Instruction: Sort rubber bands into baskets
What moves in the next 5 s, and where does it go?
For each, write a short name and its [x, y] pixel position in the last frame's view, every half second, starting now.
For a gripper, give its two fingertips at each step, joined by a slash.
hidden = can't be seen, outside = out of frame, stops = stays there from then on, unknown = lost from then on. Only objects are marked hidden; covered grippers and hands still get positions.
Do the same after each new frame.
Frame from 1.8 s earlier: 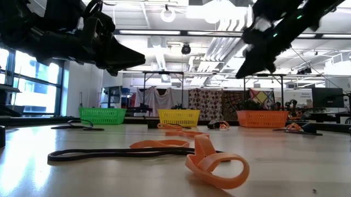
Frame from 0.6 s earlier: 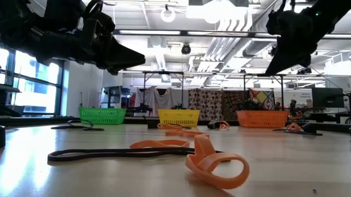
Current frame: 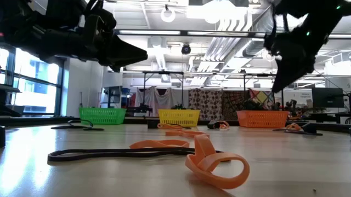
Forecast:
thin black rubber band: [297, 131] [297, 131] [297, 131] [294, 129] [271, 119] [241, 108] [228, 106] [215, 103] [202, 99] [187, 95] [173, 90]
wide black rubber band: [308, 129] [308, 129] [308, 129] [308, 129] [300, 129] [288, 129] stops
robot's left gripper: [148, 56]/[147, 54] [148, 58]/[147, 56] [148, 58]/[147, 56] [148, 59]/[147, 56] [147, 62]/[146, 60] [165, 59]/[164, 57] [193, 69]/[194, 69] [206, 72]/[207, 73] [207, 73]/[207, 74] [199, 76]/[199, 76] [168, 66]/[168, 66]
robot's right gripper: [275, 93]/[276, 94] [286, 123]/[290, 122] [294, 133]/[297, 131] [293, 133]/[294, 133] [256, 108]/[256, 108] [223, 87]/[223, 87] [217, 79]/[217, 79] [214, 73]/[214, 73] [211, 70]/[211, 70] [212, 68]/[212, 69] [214, 70]/[215, 73]

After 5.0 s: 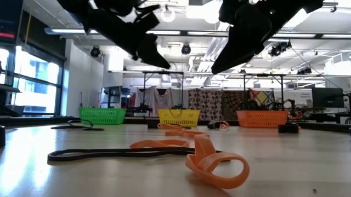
thin black rubber band: [173, 90] [135, 90] [112, 95] [106, 105] [107, 110] hidden hidden hidden hidden hidden hidden
robot's left gripper: [168, 66]/[168, 66] [129, 66]/[129, 66] [110, 74]/[110, 74] [107, 92]/[107, 92] [105, 104]/[105, 104] [104, 105]/[105, 105] [110, 113]/[110, 113] [117, 95]/[117, 95] [126, 69]/[126, 69] [122, 51]/[122, 51] [107, 40]/[107, 40]
robot's right gripper: [214, 70]/[215, 73] [214, 70]/[215, 73] [214, 70]/[215, 73] [214, 70]/[215, 73] [214, 70]/[215, 73] [214, 71]/[215, 73] [215, 71]/[216, 74] [211, 76]/[213, 77] [188, 80]/[189, 80] [174, 83]/[174, 83] [162, 82]/[162, 82]

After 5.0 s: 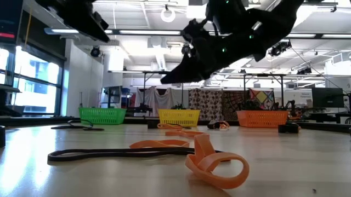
wide black rubber band: [1, 137] [1, 137] [1, 137] [1, 137] [2, 137] [42, 121] [109, 96] [143, 83] [155, 82] [162, 67] [160, 73]
robot's left gripper: [107, 40]/[107, 40] [59, 54]/[59, 54] outside outside outside [5, 118]/[5, 118] [103, 90]/[103, 90] [141, 78]/[141, 78] [150, 83]/[150, 83] [157, 69]/[157, 69] [156, 75]/[156, 75]
robot's right gripper: [162, 82]/[162, 82] [172, 93]/[172, 93] [172, 92]/[172, 92] [173, 92]/[173, 92] [173, 92]/[173, 92] [174, 94]/[174, 94] [173, 91]/[173, 92] [167, 81]/[168, 84] [169, 84]/[169, 86] [162, 72]/[164, 76] [162, 72]/[165, 76]

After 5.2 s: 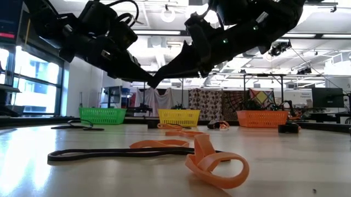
wide black rubber band: [157, 77] [155, 80] [154, 85] [154, 88] [153, 87] [153, 85] [153, 83] [153, 82] [152, 81] [152, 79] [154, 82]
robot's left gripper: [153, 80]/[153, 80] [150, 85]/[150, 85] [149, 90]/[149, 90] [149, 90]/[149, 90] [146, 89]/[146, 89] [145, 91]/[145, 91] [147, 86]/[147, 86] [147, 86]/[147, 86] [149, 83]/[149, 83] stops
robot's right gripper: [162, 73]/[165, 76] [164, 77]/[165, 78] [166, 81]/[166, 81] [168, 81]/[171, 85] [165, 75]/[167, 80] [165, 75]/[167, 80] [166, 77]/[168, 82] [166, 78]/[168, 83] [164, 76]/[166, 81] [162, 72]/[165, 79] [162, 71]/[167, 82]

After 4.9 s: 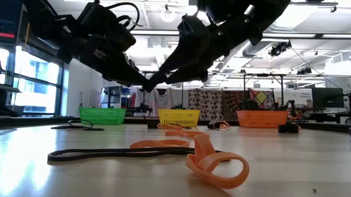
wide black rubber band: [154, 82] [155, 82] [156, 80] [159, 76] [169, 78] [181, 86] [179, 101] [182, 108] [178, 105] [175, 109] hidden
robot's left gripper: [149, 83]/[149, 83] [149, 83]/[149, 83] [149, 86]/[148, 86] [154, 84]/[151, 83] [147, 82]/[145, 79] [147, 75]/[145, 72] stops
robot's right gripper: [161, 71]/[167, 82] [163, 74]/[165, 77] [164, 76]/[164, 76] [170, 68]/[170, 68] [175, 75]/[175, 75] [186, 80]/[186, 80] [183, 99]/[183, 99] [185, 105]/[185, 105] [183, 97]/[183, 97] [176, 107]/[176, 107] [176, 112]/[178, 113]

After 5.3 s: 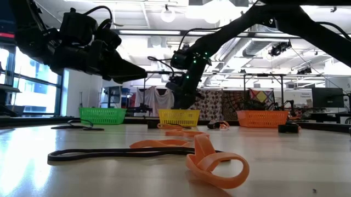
robot's right gripper: [175, 111]/[181, 112] [185, 103]/[187, 103] [180, 103]/[180, 102] [210, 83]/[210, 83] [235, 60]/[235, 60] [323, 51]/[321, 54] outside outside outside [329, 70]/[329, 70] [256, 77]/[256, 77]

